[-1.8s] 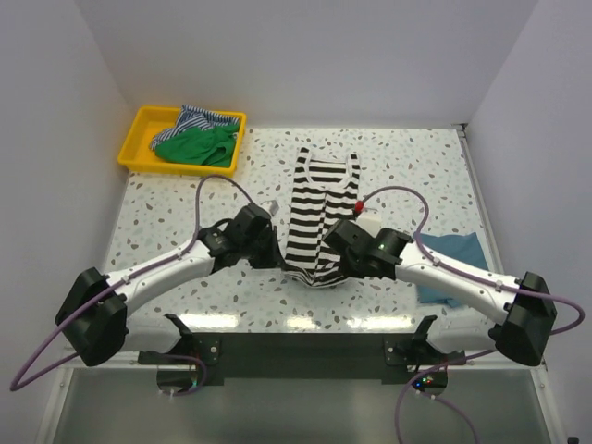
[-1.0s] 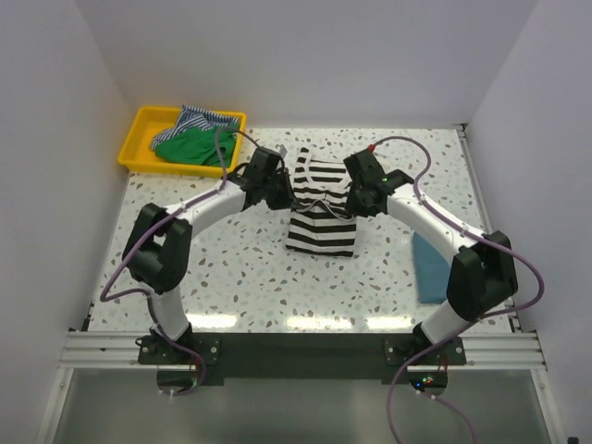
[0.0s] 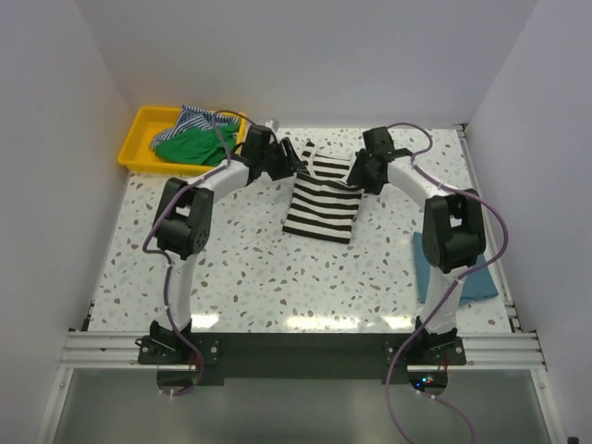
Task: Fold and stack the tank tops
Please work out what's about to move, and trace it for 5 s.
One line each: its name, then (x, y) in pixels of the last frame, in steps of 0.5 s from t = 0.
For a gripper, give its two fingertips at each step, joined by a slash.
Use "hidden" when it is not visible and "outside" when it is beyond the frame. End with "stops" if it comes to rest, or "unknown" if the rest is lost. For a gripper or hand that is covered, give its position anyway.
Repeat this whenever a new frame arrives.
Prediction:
black-and-white striped tank top: (324, 196) (324, 196) (315, 216) (310, 245) (309, 250) (309, 247) (309, 243) (309, 243) (309, 243) (309, 244) (306, 252)
robot's left gripper: (293, 173)/(305, 168) (307, 196)/(308, 196) (295, 237)/(295, 237) (285, 278)/(287, 278) (276, 238)/(279, 238) (279, 228)/(283, 227) (260, 261)/(273, 259) (260, 280)/(272, 278) (266, 281)/(269, 281) (267, 282)/(267, 282) (267, 287)/(267, 287)
robot's right gripper: (350, 185)/(364, 191) (335, 188)/(348, 192) (335, 231)/(348, 234) (342, 260)/(358, 262) (340, 241)/(350, 243) (338, 233)/(349, 235) (337, 260)/(353, 263) (335, 292)/(349, 294) (339, 302)/(345, 303) (328, 292)/(344, 297) (324, 293)/(332, 297)

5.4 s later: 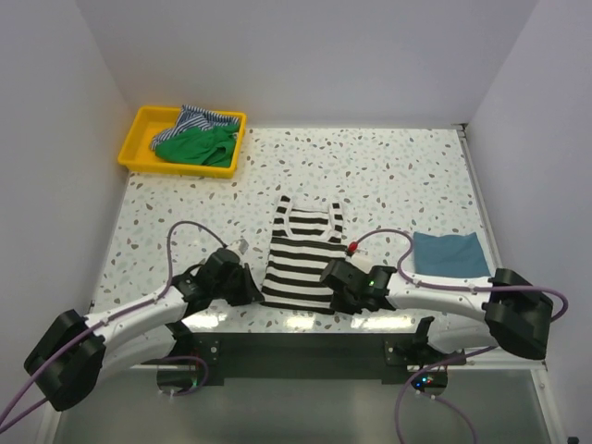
black-and-white striped tank top: (304, 258) (301, 267) (305, 240) (307, 205) (305, 188) (308, 190) (307, 202) (300, 225) (307, 230) (322, 233) (328, 240)
robot's left gripper: (262, 298)/(262, 298) (257, 293)/(258, 293) (272, 240)/(272, 240) (283, 160)/(286, 158) (270, 153)/(278, 147) (283, 184)/(289, 181) (275, 192)/(283, 188) (266, 203)/(275, 199) (274, 233)/(281, 231) (305, 265)/(311, 265) (315, 267)/(326, 268)
robot's right gripper: (333, 307)/(334, 307) (326, 318)/(327, 318) (343, 261)/(343, 262) (335, 174)/(344, 179) (339, 172)/(355, 178) (323, 200)/(330, 201) (328, 213)/(336, 215) (311, 244)/(320, 248) (316, 246)/(330, 250) (328, 221)/(348, 225) (355, 225)/(380, 236)

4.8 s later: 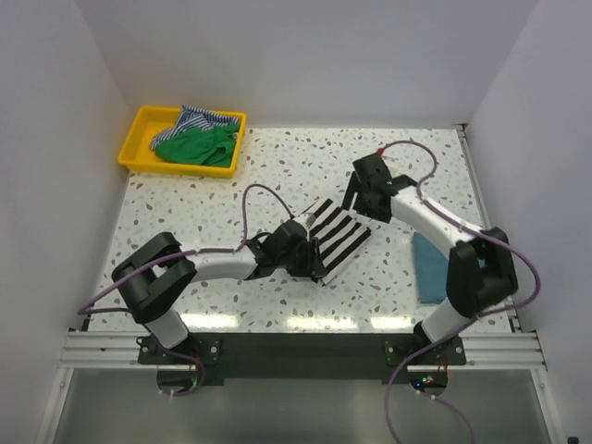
black-and-white striped tank top: (328, 240) (327, 240) (320, 241) (323, 242) (357, 252) (394, 250) (415, 249) (427, 250) (436, 252) (441, 256) (441, 256)
robot's left gripper: (316, 272)/(326, 272) (306, 255)/(319, 259) (272, 258)/(285, 261) (261, 261)/(274, 265) (261, 254)/(274, 260) stops
robot's right gripper: (348, 209)/(374, 217) (351, 260)/(372, 274) (337, 248)/(349, 259) (348, 252)/(348, 252) (390, 255)/(390, 255) (422, 238)/(423, 238) (447, 236)/(447, 236) (461, 241)/(462, 241) (472, 246)/(472, 246) (467, 251)/(496, 260) (426, 243)/(451, 256)

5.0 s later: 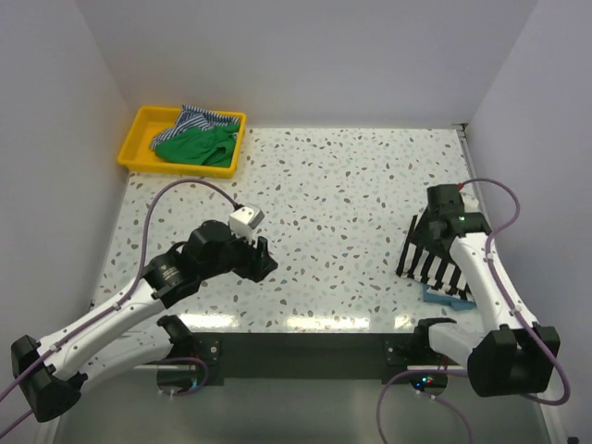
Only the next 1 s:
robot's left gripper: (261, 254)/(277, 264) (252, 252)/(270, 258) (249, 235)/(269, 236)
robot's right gripper: (421, 244)/(446, 257) (349, 246)/(374, 249) (321, 234)/(347, 235)

